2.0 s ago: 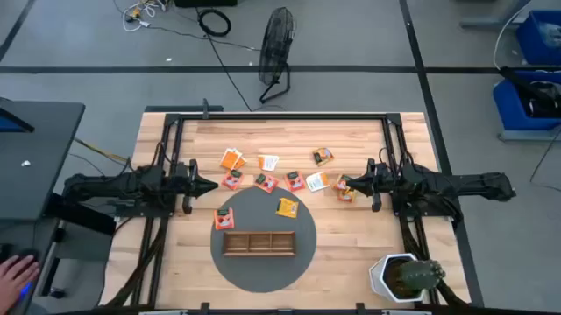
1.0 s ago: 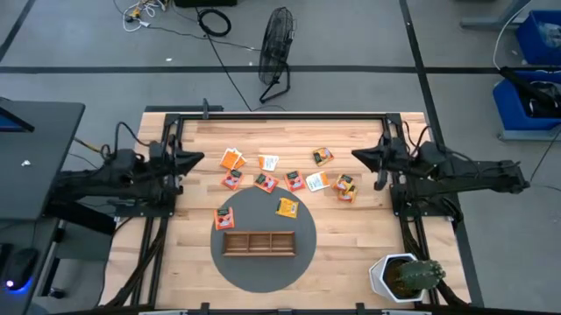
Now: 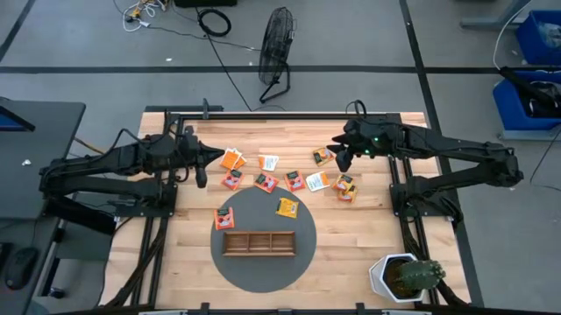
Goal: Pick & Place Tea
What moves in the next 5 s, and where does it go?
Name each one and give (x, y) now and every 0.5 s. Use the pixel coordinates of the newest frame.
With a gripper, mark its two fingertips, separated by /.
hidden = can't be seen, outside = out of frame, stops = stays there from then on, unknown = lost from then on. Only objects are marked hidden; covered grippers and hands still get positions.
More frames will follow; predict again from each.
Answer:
yellow tea bag: (323, 156) (323, 156) (323, 156) (323, 156) (323, 156) (323, 156) hidden hidden (287, 155) (285, 161) (281, 171)
robot's left gripper: (225, 152)/(225, 153) (225, 151)/(226, 152) (223, 155)/(223, 156) (223, 155)/(223, 156) (215, 153)/(216, 154) (213, 150)/(213, 150) (213, 150)/(213, 150) (213, 149)/(213, 150) (228, 145)/(228, 146) (253, 154)/(253, 155) (266, 161)/(265, 173)
robot's right gripper: (327, 147)/(332, 139) (327, 153)/(333, 146) (329, 154)/(335, 147) (328, 158)/(336, 151) (328, 155)/(335, 148) (325, 156)/(332, 150) (325, 158)/(332, 153) (325, 155)/(326, 155) (297, 155)/(297, 155) (289, 168)/(289, 168) (287, 178)/(287, 178)

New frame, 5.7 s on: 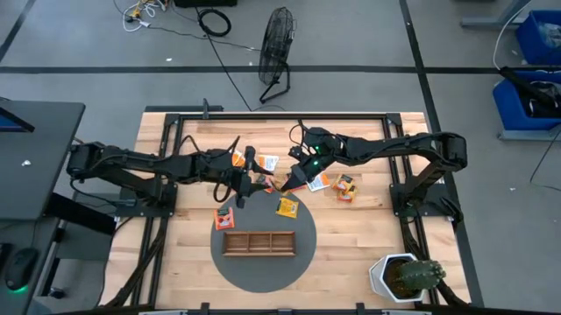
yellow tea bag: (277, 185) (277, 185) (277, 185) (273, 182) (254, 180) (242, 206) (241, 228) (241, 248) stops
robot's left gripper: (274, 176)/(271, 187) (275, 181)/(273, 190) (275, 185)/(274, 189) (273, 179)/(273, 179) (249, 177)/(249, 177) (236, 206)/(236, 206) (238, 231)/(238, 231) (237, 246)/(237, 246) (233, 242)/(233, 243) (235, 245)/(235, 245) (236, 246)/(237, 247)
robot's right gripper: (282, 190)/(282, 190) (282, 189)/(282, 189) (282, 189)/(282, 189) (280, 186)/(281, 186) (279, 184)/(282, 182) (282, 191)/(283, 188) (290, 213)/(290, 210) (294, 217)/(294, 216) stops

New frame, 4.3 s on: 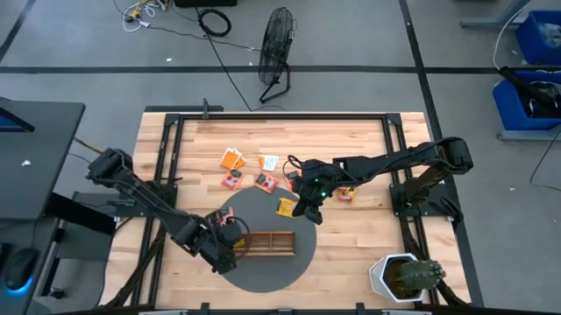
yellow tea bag: (288, 207) (288, 207) (288, 207) (287, 207) (286, 207) (286, 207) (284, 196) (281, 185) (279, 175) (278, 174) (278, 169)
robot's left gripper: (234, 243)/(234, 243) (236, 246)/(236, 247) (236, 244)/(237, 249) (235, 243)/(237, 254) (233, 222)/(235, 231) (233, 217)/(235, 225) (232, 217)/(234, 225) (238, 203)/(241, 210) (264, 167)/(269, 170) (273, 163)/(277, 165) (270, 177)/(274, 179)
robot's right gripper: (293, 216)/(293, 214) (293, 216)/(293, 215) (294, 216)/(294, 215) (293, 212)/(293, 207) (294, 211)/(294, 199) (293, 208)/(294, 199) (293, 204)/(293, 203) (290, 189)/(290, 189) (288, 174)/(288, 174) (286, 175)/(286, 175) (286, 169)/(286, 169)

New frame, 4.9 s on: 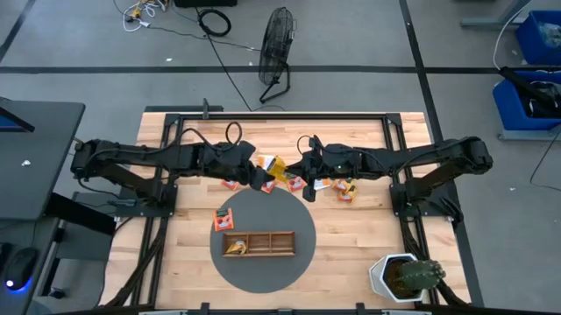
yellow tea bag: (278, 169) (278, 170) (278, 172) (278, 176) (261, 195) (241, 211) (236, 237) (239, 246) (239, 246) hidden hidden
robot's left gripper: (270, 176)/(274, 178) (270, 174)/(274, 176) (272, 174)/(273, 174) (272, 178)/(272, 178) (256, 194)/(256, 194) (229, 209)/(229, 209) (229, 234)/(229, 234) (233, 247)/(233, 247) (231, 243)/(231, 243) (234, 247)/(234, 247) (232, 252)/(232, 253)
robot's right gripper: (286, 170)/(286, 170) (286, 170)/(286, 170) (286, 173)/(286, 173) (286, 178)/(286, 173) (298, 172)/(300, 162) (309, 174)/(310, 165) (299, 183)/(301, 173) stops

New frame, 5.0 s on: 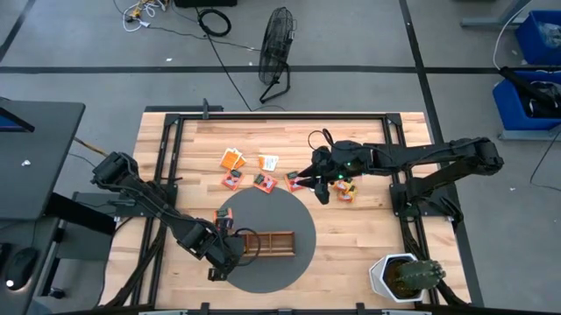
robot's left gripper: (232, 252)/(232, 253) (232, 247)/(232, 257) (228, 222)/(229, 236) (238, 193)/(243, 205) (254, 181)/(259, 193) (254, 174)/(259, 187) (254, 171)/(259, 183) (255, 171)/(260, 182) (257, 166)/(262, 178) stops
robot's right gripper: (297, 184)/(298, 176) (298, 182)/(299, 175) (322, 170)/(327, 165) (345, 181)/(353, 178) (347, 183)/(358, 181) (346, 182)/(355, 181) (351, 181)/(351, 181) (336, 170)/(336, 170) (342, 174)/(344, 173) (339, 187)/(348, 183) (342, 192)/(349, 188)

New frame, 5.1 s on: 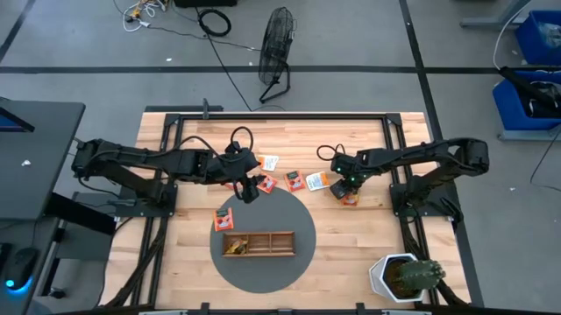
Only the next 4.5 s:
yellow tea bag: (340, 192) (338, 190) (320, 186) (302, 183) (292, 181) (289, 181) (289, 181) (282, 180) (249, 181) (231, 199)
robot's left gripper: (260, 164)/(266, 176) (260, 164)/(266, 176) (272, 166)/(272, 180) (284, 166)/(283, 179) (287, 172)/(284, 186) (288, 175)/(286, 186) (287, 180)/(287, 181) (278, 176)/(278, 176) (245, 177)/(245, 177) (228, 204)/(228, 204)
robot's right gripper: (343, 191)/(348, 188) (341, 184)/(341, 184) (303, 178)/(303, 178) (299, 181)/(299, 181) (289, 182)/(289, 182) (290, 182)/(290, 182) (290, 183)/(290, 183) (292, 183)/(291, 181) (293, 183)/(292, 179) (295, 183)/(295, 179)

